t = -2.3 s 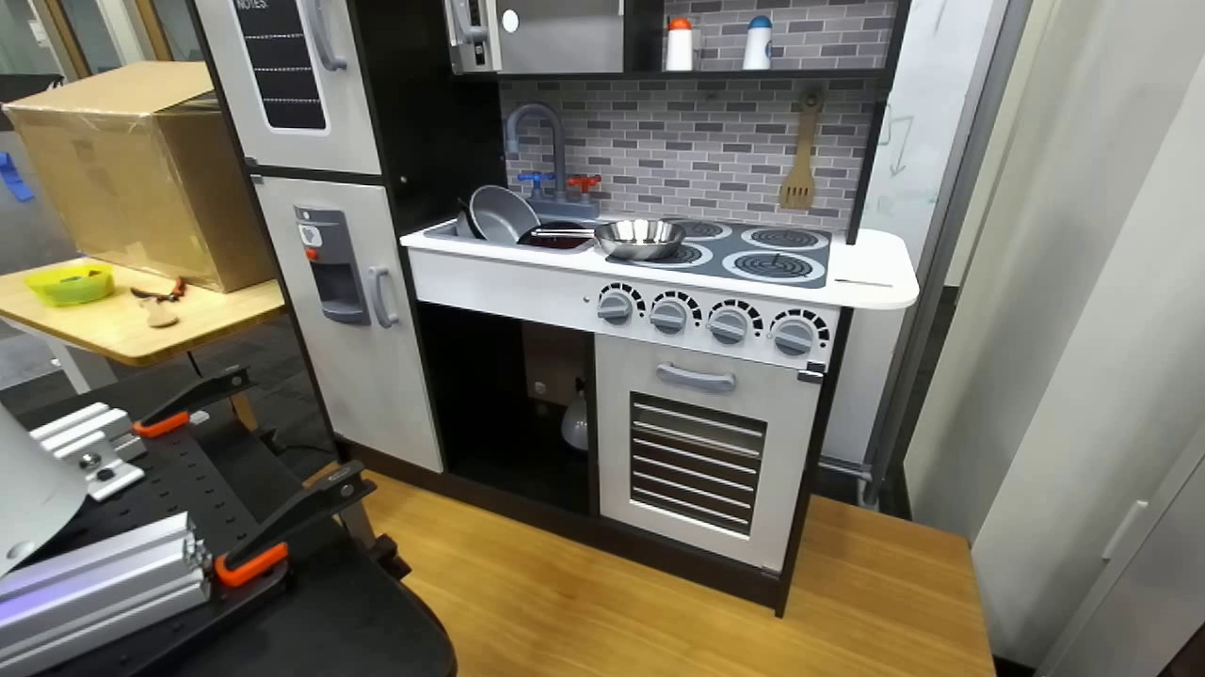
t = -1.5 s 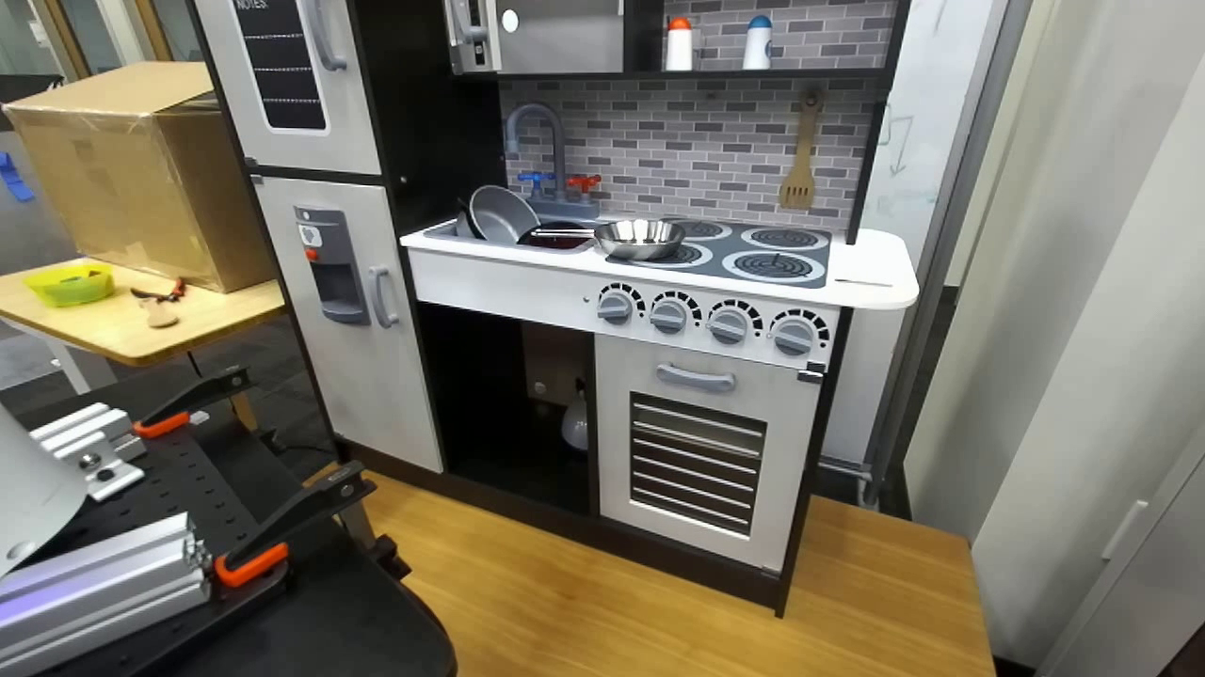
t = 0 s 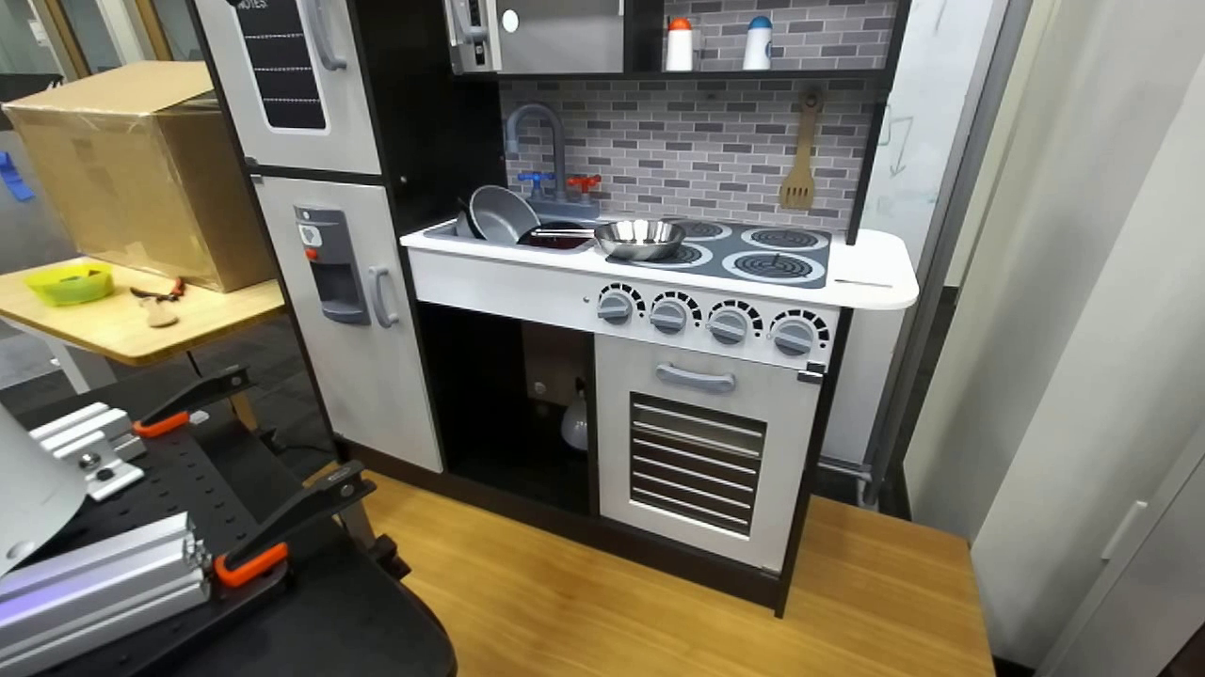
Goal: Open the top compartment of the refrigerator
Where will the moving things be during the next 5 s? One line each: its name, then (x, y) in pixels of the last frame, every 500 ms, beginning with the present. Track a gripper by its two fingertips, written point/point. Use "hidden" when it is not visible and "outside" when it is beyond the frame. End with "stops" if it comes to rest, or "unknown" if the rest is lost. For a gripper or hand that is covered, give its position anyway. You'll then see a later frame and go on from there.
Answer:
gray refrigerator door with chalkboard: (294, 79) (294, 79) (294, 79) (294, 79) (294, 79) (294, 79) (294, 79) (289, 80) (280, 81) (272, 83) (261, 85)
black robot gripper: outside (252, 37)/(306, 31) (271, 24)/(326, 21) (283, 21)/(336, 16) (293, 20)/(342, 16) (300, 24)/(341, 23) (308, 28)/(339, 31) (301, 30)/(327, 33) (286, 30)/(308, 33) (270, 30)/(289, 32) (249, 28)/(265, 30)

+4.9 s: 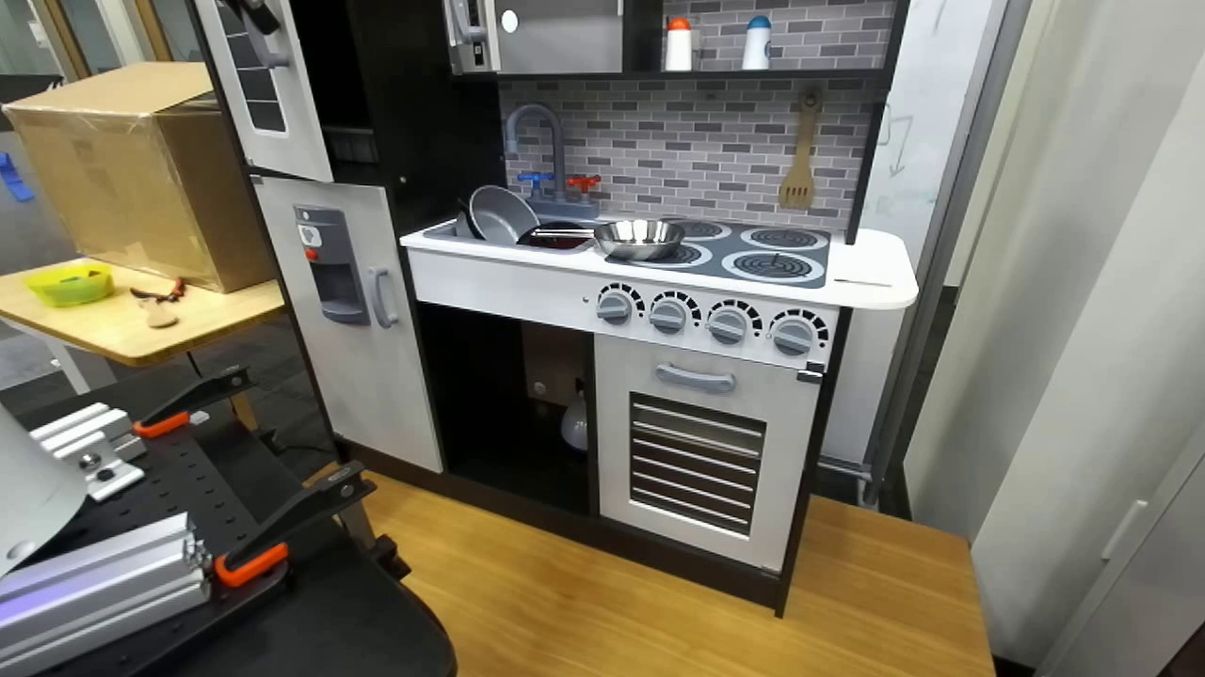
gray refrigerator door with chalkboard: (264, 85) (242, 86) (232, 87) stops
black robot gripper: (254, 28)/(271, 30) (213, 28)/(227, 27) (195, 25)/(209, 23) outside outside outside outside outside outside outside outside

